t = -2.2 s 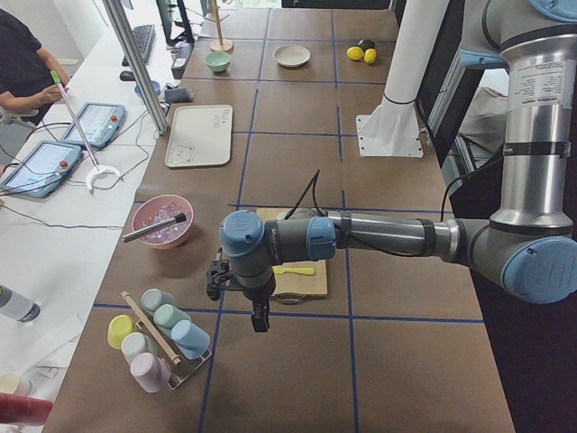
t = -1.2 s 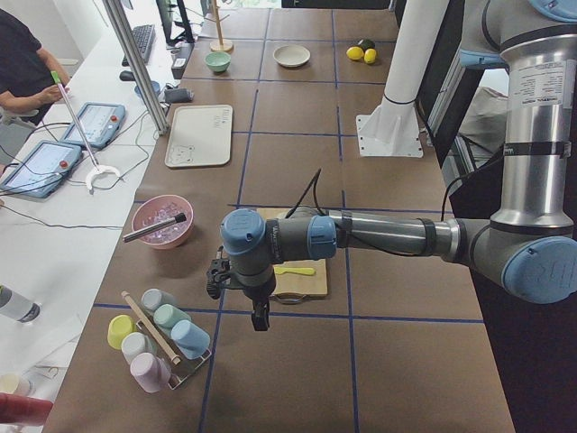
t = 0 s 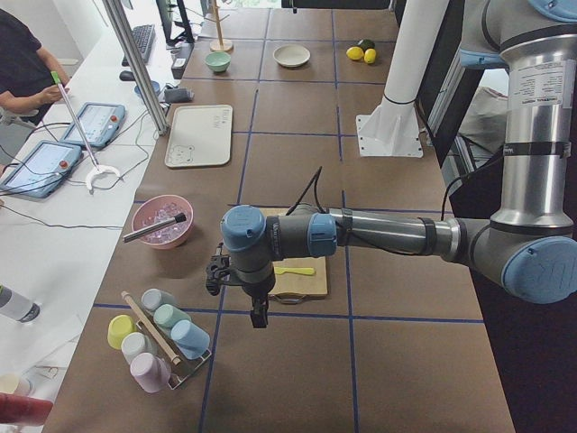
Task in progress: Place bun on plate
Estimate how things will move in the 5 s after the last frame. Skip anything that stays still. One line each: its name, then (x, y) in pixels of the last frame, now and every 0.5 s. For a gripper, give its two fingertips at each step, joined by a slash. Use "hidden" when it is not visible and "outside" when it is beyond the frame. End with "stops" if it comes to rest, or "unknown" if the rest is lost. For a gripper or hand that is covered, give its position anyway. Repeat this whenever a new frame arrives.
cream round plate: (291, 56) (291, 56) (291, 56) (291, 56) (291, 56) (291, 56) (291, 56) (288, 55) (282, 53) (277, 51) (268, 74)
robot's left gripper: (264, 323)/(267, 290) (262, 321)/(266, 288) (258, 319)/(262, 286) (256, 318)/(261, 285) (255, 317)/(259, 284) (253, 316)/(258, 283) (252, 315)/(258, 283) (252, 315)/(258, 283) (252, 314)/(257, 281) (251, 311)/(257, 279) (254, 308)/(261, 276)
robot's right gripper: (295, 16)/(293, 9) (291, 36)/(290, 29) (293, 47)/(294, 40) (294, 49)/(295, 43) (295, 50)/(295, 44) (294, 50)/(295, 44) (293, 51)/(294, 45) (294, 51)/(294, 48) (292, 47)/(293, 47) (284, 43)/(285, 43) (274, 70)/(274, 70)

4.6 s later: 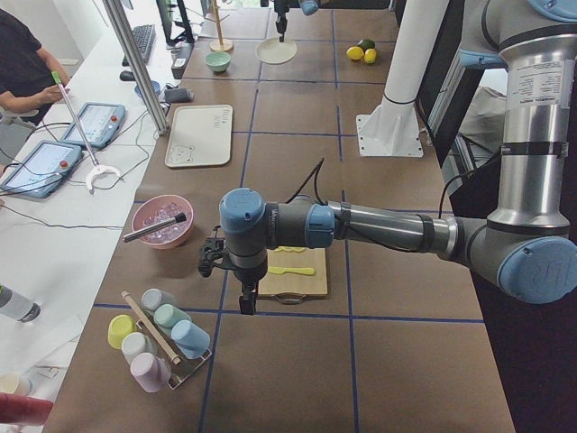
cream round plate: (276, 51) (267, 77) (273, 96) (280, 114) (285, 125) (285, 127) stops
robot's left gripper: (251, 311)/(257, 278) (255, 308)/(261, 276) (253, 307)/(261, 275) (253, 307)/(260, 275) (253, 307)/(260, 275) (253, 307)/(260, 275) (253, 308)/(261, 276) (257, 287)/(264, 257) (267, 245)/(271, 220) (273, 223)/(276, 202) (278, 226)/(280, 206)
robot's right gripper: (282, 44)/(283, 44) (274, 76)/(274, 75) (284, 104)/(284, 104) (289, 111)/(290, 111) (290, 114)/(290, 114) (291, 115)/(291, 115) (291, 117)/(292, 115) (280, 101)/(285, 97) (270, 70)/(276, 67) (274, 36)/(275, 29) (283, 23)/(282, 15)

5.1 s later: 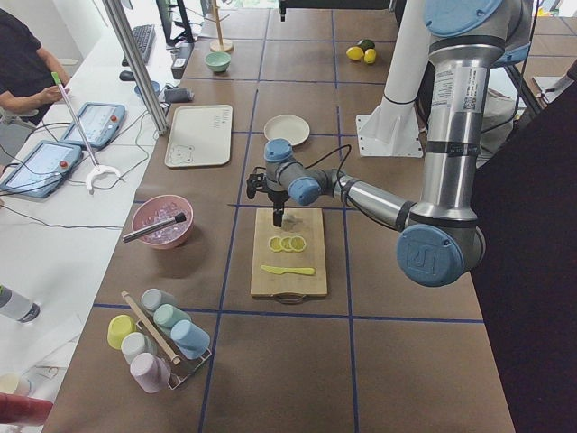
small white bun: (286, 220) (286, 220) (286, 220) (284, 201) (282, 177) (284, 158) (287, 139) (289, 129) stops
robot's left gripper: (279, 226)/(282, 207) (285, 229)/(287, 210) (286, 229)/(288, 214) (287, 218)/(288, 214) (284, 179)/(285, 175) (294, 144)/(294, 140) (289, 132)/(289, 128) (290, 134)/(290, 131) stops

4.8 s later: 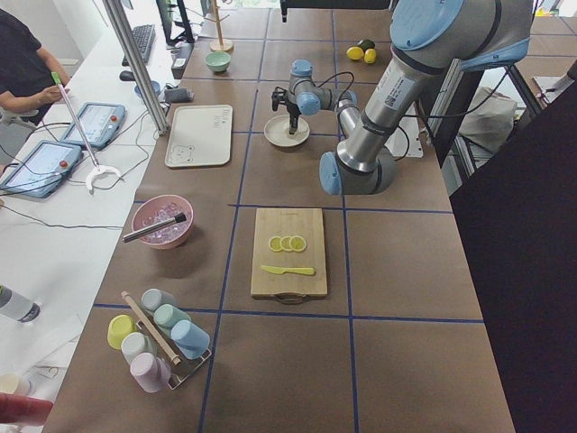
robot's left gripper: (292, 136)/(292, 129) (292, 136)/(292, 124) (281, 137)/(282, 122) (274, 168)/(280, 153) (263, 226)/(275, 206) (252, 283)/(264, 255) (259, 298)/(267, 267) (257, 298)/(263, 266) (260, 297)/(266, 266) (261, 298)/(267, 266) (266, 301)/(273, 270)
robot's right gripper: (285, 23)/(284, 16) (286, 23)/(284, 16) (286, 23)/(284, 16) (286, 22)/(285, 15) (289, 15)/(287, 8) stops

